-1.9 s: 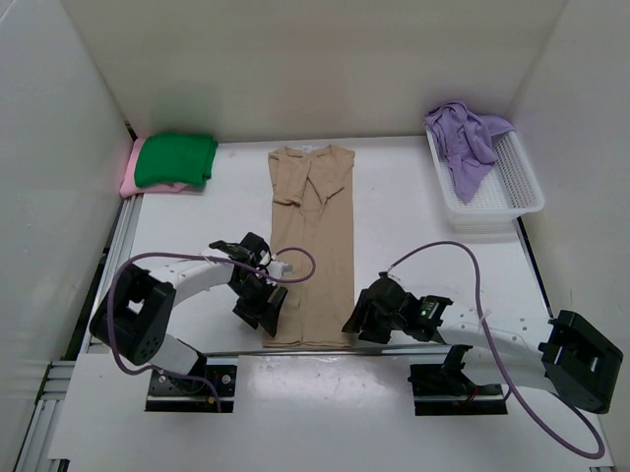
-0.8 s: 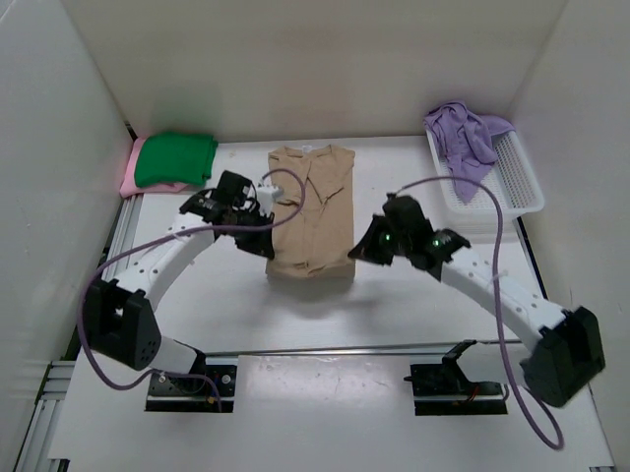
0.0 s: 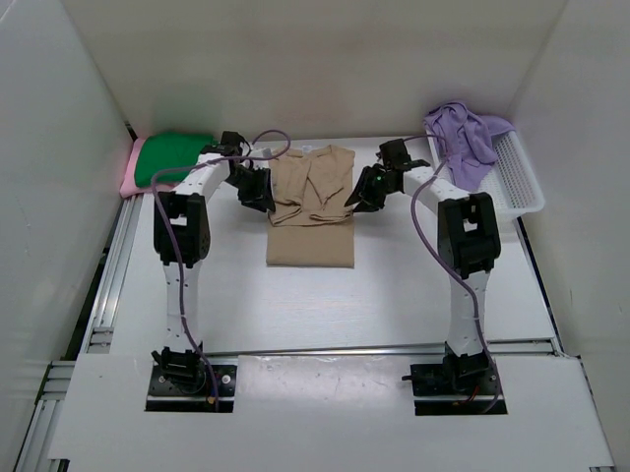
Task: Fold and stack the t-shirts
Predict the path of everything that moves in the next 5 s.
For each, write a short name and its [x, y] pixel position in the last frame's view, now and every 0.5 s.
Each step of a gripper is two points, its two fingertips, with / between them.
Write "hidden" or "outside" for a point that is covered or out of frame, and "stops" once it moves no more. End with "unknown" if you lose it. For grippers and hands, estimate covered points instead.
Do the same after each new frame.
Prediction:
tan t-shirt: [311, 207] [311, 207] [311, 207] [312, 207] [316, 248] [319, 260] stops
robot's left gripper: [267, 211]/[275, 210] [245, 226]/[260, 227] [262, 261]/[274, 262] [277, 261]/[277, 261] [242, 300]/[264, 309] [296, 263]/[317, 287] [311, 260]/[331, 283] [310, 261]/[330, 284] [303, 253]/[323, 275] [291, 214]/[314, 231] [301, 255]/[321, 278]
robot's right gripper: [347, 205]/[354, 210] [359, 228]/[372, 236] [341, 260]/[355, 269] [347, 262]/[347, 262] [355, 309]/[355, 309] [359, 326]/[359, 326] [361, 328]/[361, 328] stops

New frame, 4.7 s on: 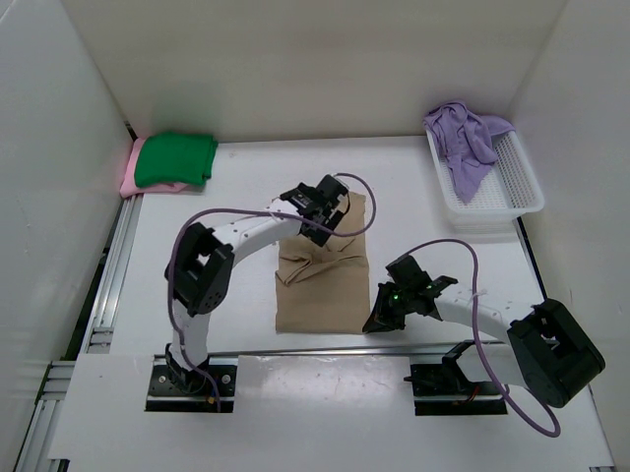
tan t-shirt: [321, 263] [320, 262] [320, 262] [321, 262] [321, 262] [322, 263] [322, 263] [322, 263] [321, 259] [319, 243] [317, 238]
robot's left gripper: [290, 219]/[314, 236] [298, 253]/[318, 275] [286, 240]/[307, 261] [269, 227]/[291, 246] [251, 233]/[279, 247] [269, 308]/[284, 320] [269, 327]/[284, 337] [282, 324]/[283, 324] [279, 311]/[279, 311] [274, 251]/[274, 251] [272, 226]/[272, 226]
robot's right gripper: [364, 329]/[364, 329] [364, 329]/[364, 329] [364, 328]/[364, 328] [364, 328]/[364, 328] [359, 326]/[368, 330] [361, 325]/[372, 331] [362, 323]/[370, 329] [367, 326]/[367, 326] [370, 309]/[370, 309] [370, 240]/[370, 240] [362, 211]/[362, 211]

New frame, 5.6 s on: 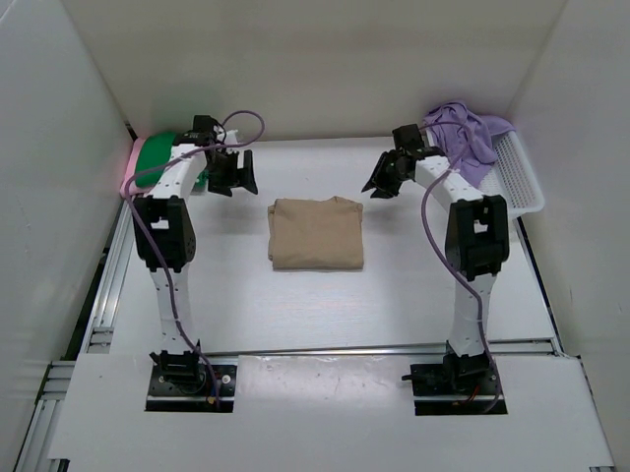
tan t-shirt: [316, 234] [316, 234] [313, 232] [314, 232] [315, 232] [280, 215] [253, 189] [223, 160] [197, 150] [184, 153] [180, 154]
robot's left gripper: [235, 195]/[258, 193] [293, 202]/[297, 203] [261, 194]/[285, 198] [256, 236]/[280, 237] [282, 239]/[284, 239] [249, 211]/[250, 211] [220, 164]/[221, 164] [198, 143]/[199, 143] [175, 127]/[176, 127] [130, 144]/[144, 140] [135, 159]/[160, 154]
robot's right gripper: [363, 191]/[369, 196] [348, 210]/[348, 210] [351, 205]/[351, 205] [352, 229]/[362, 234] [350, 245]/[360, 250] [360, 237]/[370, 243] [371, 237]/[381, 243] [377, 240]/[388, 245] [381, 245]/[391, 251] [381, 244]/[392, 250] [388, 187]/[404, 194]

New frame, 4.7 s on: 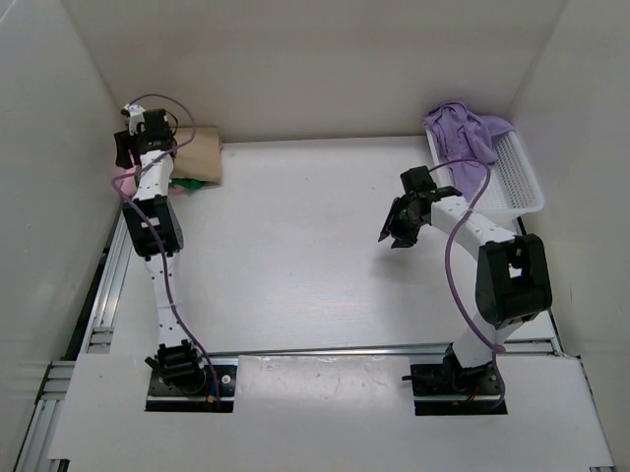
purple t-shirt: [466, 144] [466, 144] [466, 144] [465, 143] [463, 135] [467, 109] [348, 198] [283, 266] [278, 278] [273, 270] [272, 254]
robot's left gripper: [118, 163]/[134, 157] [150, 143]/[178, 138] [195, 166]/[226, 166] [184, 175]/[215, 176] [175, 179]/[206, 179] [153, 181]/[188, 178] [160, 195]/[195, 193] [184, 221]/[218, 226] [187, 283]/[218, 291] [209, 275]/[209, 275] [208, 147]/[235, 149]
robot's right gripper: [380, 239]/[391, 245] [429, 139]/[449, 152] [456, 164]/[470, 187] [455, 165]/[459, 177] [465, 162]/[465, 162] [515, 11]/[515, 11] [393, 11]/[393, 11] [374, 190]/[399, 203] [304, 278]/[330, 273] [305, 313]/[305, 313] [317, 236]/[329, 236]

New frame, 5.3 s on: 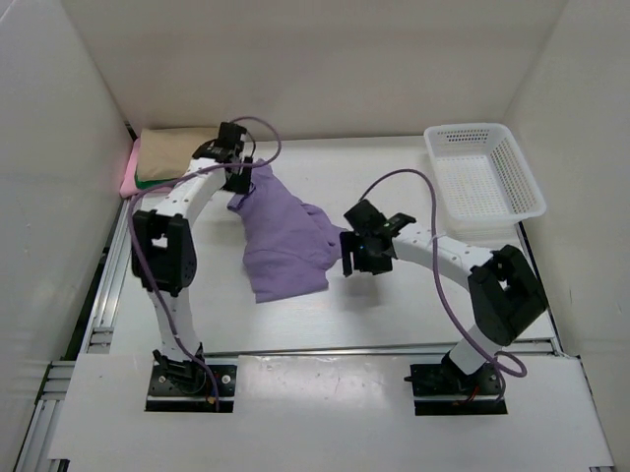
purple t-shirt: [285, 238] [287, 239] [287, 239] [256, 249] [250, 264] [306, 284] [310, 285] [311, 282] [320, 217] [322, 205] [315, 237]
robot's left gripper: [204, 186]/[233, 191] [142, 261]/[175, 257] [144, 268]/[177, 262] [137, 267]/[171, 260] [157, 243]/[191, 239] [177, 298]/[209, 304] [196, 325]/[225, 337] [212, 328]/[212, 328] [191, 138]/[191, 138] [186, 272]/[188, 272] [205, 274]/[229, 284]
robot's right gripper: [345, 274]/[370, 272] [239, 292]/[255, 277] [260, 294]/[268, 287] [196, 232]/[196, 232] [346, 235]/[346, 235] [413, 279]/[423, 287] [418, 286]/[433, 299] [419, 298]/[419, 298] [449, 146]/[449, 146] [421, 279]/[421, 279] [404, 250]/[404, 250]

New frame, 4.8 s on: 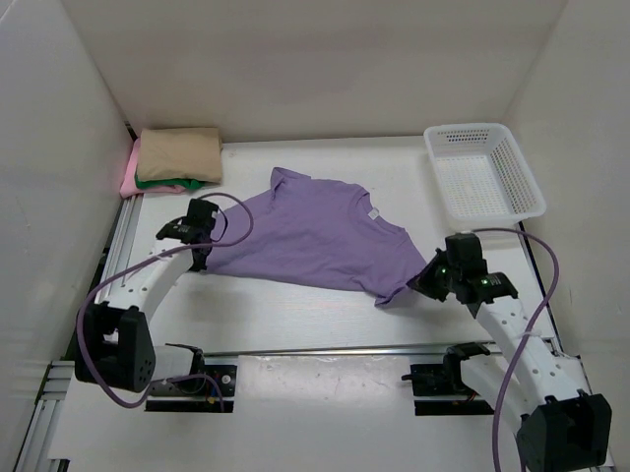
purple t-shirt: [320, 238] [311, 235] [306, 229] [327, 229] [319, 262] [314, 279] [313, 279] [313, 279] [319, 275] [342, 184] [354, 175]
robot's left gripper: [183, 267]/[185, 268] [222, 271]/[245, 284] [265, 260]/[265, 260] [225, 183]/[225, 183] [237, 216]/[245, 217] [246, 231]/[274, 245] [253, 290]/[273, 309] [256, 311]/[265, 322] [263, 305]/[263, 305] [184, 90]/[184, 90] [198, 201]/[198, 201]
robot's right gripper: [409, 282]/[409, 282] [405, 249]/[405, 249] [415, 248]/[415, 248] [454, 205]/[454, 205] [420, 221]/[420, 221] [409, 247]/[409, 247] [413, 259]/[413, 259] [416, 260]/[416, 260] [418, 259]/[418, 259] [460, 81]/[460, 81] [432, 222]/[432, 222]

